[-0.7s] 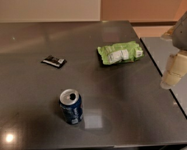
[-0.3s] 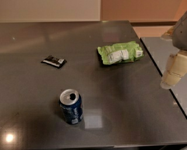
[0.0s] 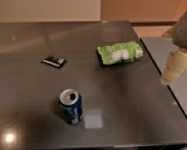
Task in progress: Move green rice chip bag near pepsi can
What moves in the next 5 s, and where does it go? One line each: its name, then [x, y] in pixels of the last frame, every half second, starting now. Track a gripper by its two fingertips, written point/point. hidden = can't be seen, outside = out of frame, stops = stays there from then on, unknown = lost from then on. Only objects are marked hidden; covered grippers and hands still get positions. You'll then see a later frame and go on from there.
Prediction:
robot gripper: [165, 83]/[162, 37] [156, 78]/[154, 37] [147, 73]/[145, 37] [138, 67]/[137, 35] [131, 64]/[131, 35] [128, 63]/[128, 36] [128, 63]/[126, 38] [127, 63]/[125, 40] [126, 62]/[125, 44] [127, 60]/[125, 47] [128, 58]/[126, 49]

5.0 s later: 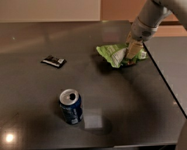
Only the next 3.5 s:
green rice chip bag: [122, 55] [119, 60] [116, 66] [113, 76] [110, 83] [109, 85] [107, 89] [107, 95]
robot gripper: [128, 58]/[126, 49] [127, 64]/[124, 53] [126, 70]/[123, 58] [124, 79]/[120, 66] [122, 85]/[118, 72] [121, 88]/[116, 75] [126, 94]/[114, 64] [131, 101]/[111, 54]

